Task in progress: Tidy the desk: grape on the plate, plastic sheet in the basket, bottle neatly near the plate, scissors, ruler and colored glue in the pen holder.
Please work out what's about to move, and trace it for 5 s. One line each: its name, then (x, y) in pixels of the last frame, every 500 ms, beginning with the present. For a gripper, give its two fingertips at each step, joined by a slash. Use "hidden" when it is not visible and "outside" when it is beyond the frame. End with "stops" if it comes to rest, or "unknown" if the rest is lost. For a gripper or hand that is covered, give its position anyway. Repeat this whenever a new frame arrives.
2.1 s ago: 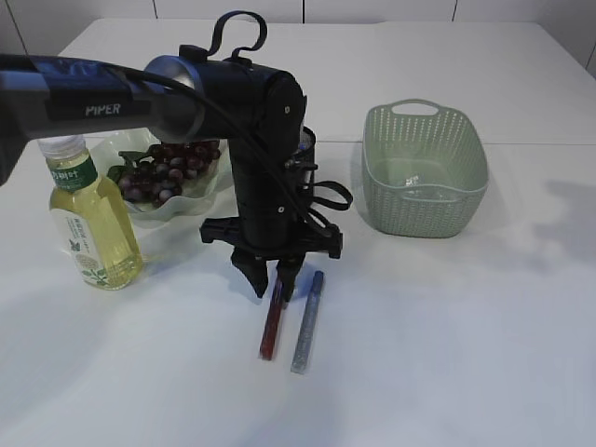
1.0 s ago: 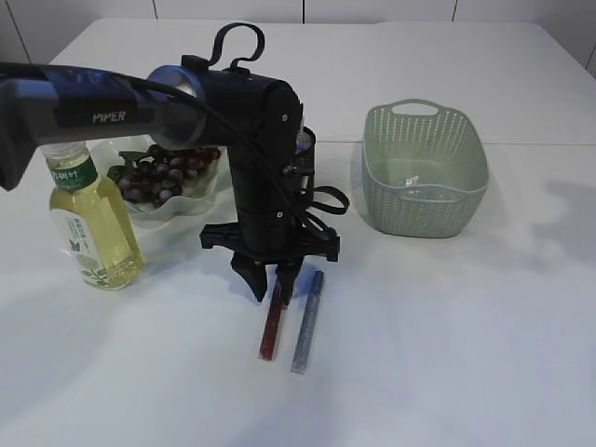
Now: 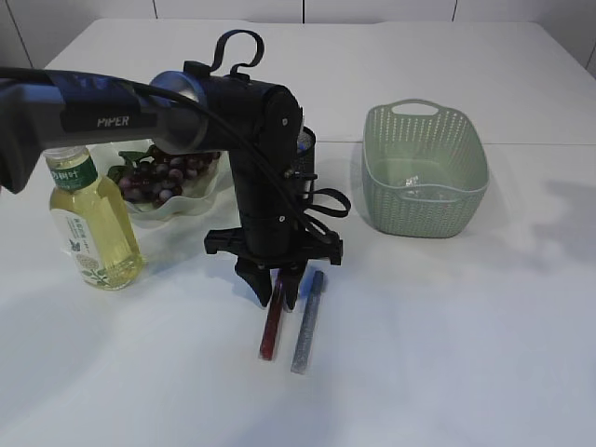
red glitter glue pen: (275, 310) (275, 310) (275, 310) (274, 310) (271, 310) (269, 310) (261, 287) (258, 267) (289, 226) (304, 125) (292, 50)
robot's left gripper: (270, 296)/(290, 298) (270, 297)/(290, 298) (265, 294)/(285, 296) (266, 300)/(285, 302) (271, 300)/(275, 300) (268, 303)/(271, 304) (267, 268)/(270, 269) (262, 252)/(265, 253) (288, 229)/(291, 230) (325, 131)/(328, 132) (286, 8)/(290, 8)

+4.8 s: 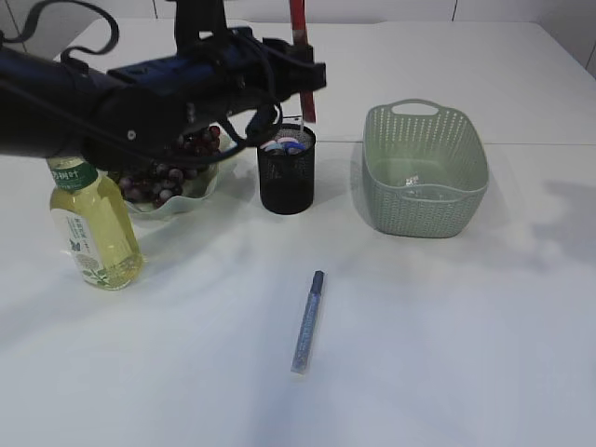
red glitter glue pen: (302, 58) (282, 41) (281, 49) (279, 55) (278, 57) (280, 118) (280, 163) hidden hidden hidden hidden
robot's left gripper: (304, 63)/(307, 63) (277, 26)/(281, 25) (283, 54)/(287, 53) (278, 55)/(282, 55) (277, 55)/(283, 55) (274, 59)/(285, 59) (272, 62)/(286, 62) (256, 75)/(272, 75) (264, 172)/(282, 174) (260, 272)/(278, 276) (295, 283)/(318, 287)

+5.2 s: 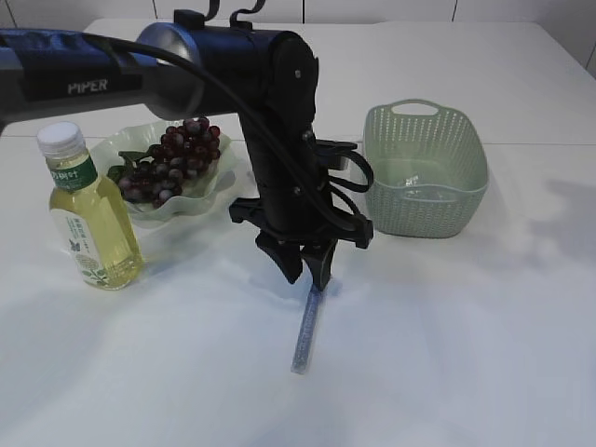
silver glitter glue pen: (308, 321) (308, 321) (308, 321) (308, 321) (308, 321) (304, 317) (300, 303) (302, 266) (310, 222) (318, 178) (301, 63)
robot's left gripper: (299, 274)/(321, 279) (297, 292)/(319, 296) (296, 303)/(318, 308) (297, 315)/(320, 319) (300, 317)/(318, 321) (297, 313)/(302, 315) (295, 306)/(299, 308) (273, 272)/(278, 273) (274, 272)/(278, 273) (306, 210)/(310, 211) (302, 68)/(306, 68)

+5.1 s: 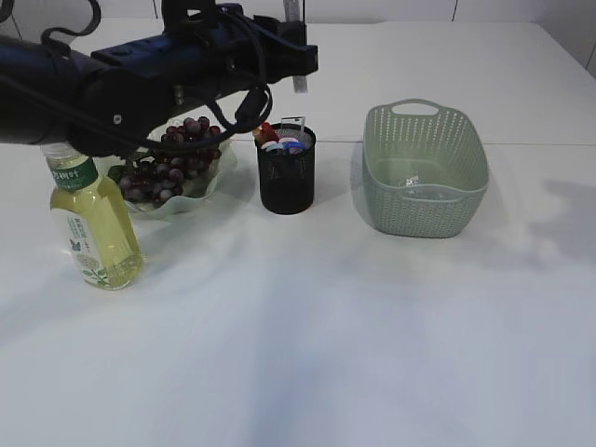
silver glitter glue pen: (295, 31) (291, 34) (287, 52) (289, 72) (289, 73) (288, 75) (287, 100) (286, 159) stops
robot's left gripper: (293, 36)/(298, 37) (290, 24)/(295, 24) (286, 61)/(292, 62) (287, 79)/(293, 80) (286, 79)/(292, 79) (285, 81)/(292, 82) (282, 82)/(295, 83) (277, 78)/(294, 79) (220, 67)/(241, 68) (149, 62)/(173, 62) outside

